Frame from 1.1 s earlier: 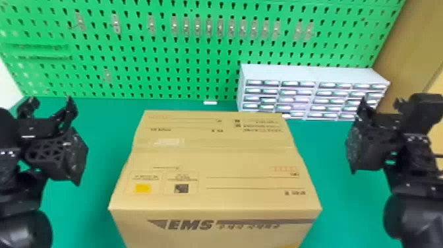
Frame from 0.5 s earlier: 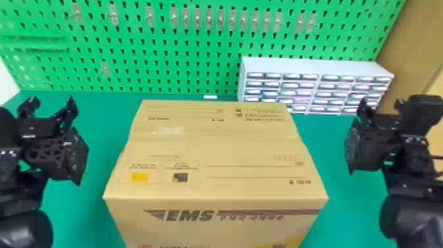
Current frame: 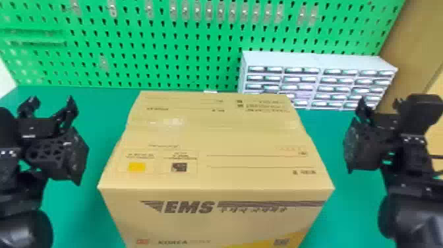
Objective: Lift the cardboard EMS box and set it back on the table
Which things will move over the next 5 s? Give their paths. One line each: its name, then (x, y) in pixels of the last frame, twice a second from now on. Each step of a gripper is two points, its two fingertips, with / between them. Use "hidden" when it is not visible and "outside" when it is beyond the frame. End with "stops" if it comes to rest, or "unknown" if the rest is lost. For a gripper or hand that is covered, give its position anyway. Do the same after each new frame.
cardboard EMS box: (215, 173) (216, 167) (216, 166) (216, 166) (216, 166) (216, 166) (215, 165) (211, 162) (208, 150) (206, 140) (206, 140)
left gripper: (35, 98)/(71, 97) (35, 98)/(71, 97) (41, 101)/(76, 100) (49, 104)/(83, 103) (57, 107)/(90, 107) (81, 100)/(112, 102) (93, 98)/(125, 100) (88, 93)/(120, 95) (79, 78)/(112, 80) (71, 66)/(107, 68) (71, 66)/(106, 67)
right gripper: (363, 98)/(397, 100) (362, 97)/(397, 99) (355, 101)/(388, 103) (345, 105)/(377, 108) (336, 110)/(367, 112) (321, 107)/(351, 108) (313, 105)/(341, 106) (310, 101)/(340, 102) (311, 88)/(343, 87) (314, 77)/(345, 76) (314, 77)/(345, 76)

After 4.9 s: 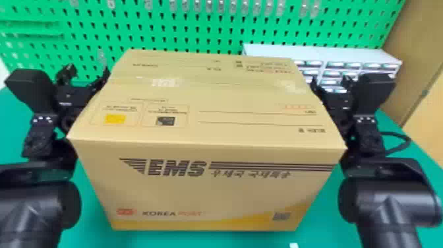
cardboard EMS box: (206, 140) (206, 141) (205, 146) (205, 155) (205, 164) (205, 168) stops
left gripper: (71, 66)/(107, 67) (71, 67)/(106, 68) (72, 74)/(106, 74) (77, 88)/(110, 88) (81, 102)/(113, 102) (79, 109)/(110, 109) (57, 109)/(90, 108) (30, 107)/(66, 106) stops
right gripper: (314, 77)/(345, 76) (314, 78)/(345, 77) (312, 84)/(342, 82) (307, 95)/(337, 94) (302, 107)/(331, 105) (304, 113)/(333, 112) (329, 115)/(360, 116) (368, 117)/(404, 119) stops

